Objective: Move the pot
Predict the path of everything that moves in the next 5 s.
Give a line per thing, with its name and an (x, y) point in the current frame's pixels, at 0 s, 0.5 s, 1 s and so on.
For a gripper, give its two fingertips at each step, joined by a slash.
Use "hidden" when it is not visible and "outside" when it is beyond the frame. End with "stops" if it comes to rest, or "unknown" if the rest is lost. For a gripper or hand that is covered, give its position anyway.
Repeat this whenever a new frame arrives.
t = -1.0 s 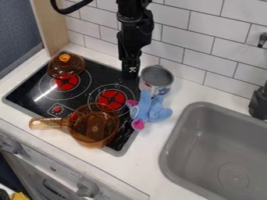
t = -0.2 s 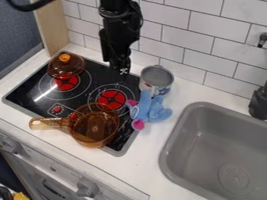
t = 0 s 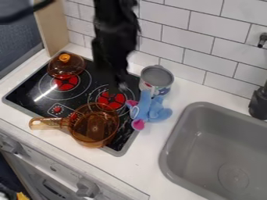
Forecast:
transparent orange pot: (88, 125) (88, 125) (88, 125) (88, 125) (89, 124) (92, 122) (87, 114) (66, 95) (48, 88) (32, 85) (15, 82)
black robot gripper: (119, 96)/(112, 89) (120, 140)/(111, 123) (113, 153)/(106, 129) (111, 160)/(103, 132) (111, 151)/(104, 136) (113, 149)/(107, 139) (108, 142)/(101, 132) (87, 118)/(82, 110) (70, 110)/(65, 103) (53, 107)/(48, 99) (37, 103)/(32, 96)

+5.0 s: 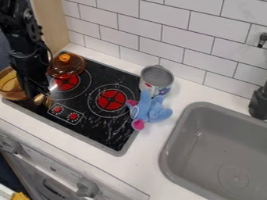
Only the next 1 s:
transparent orange pot: (15, 82) (20, 84) (25, 88)
black robot gripper: (37, 103)/(32, 96) (40, 103)/(35, 96) (48, 103)/(37, 93)

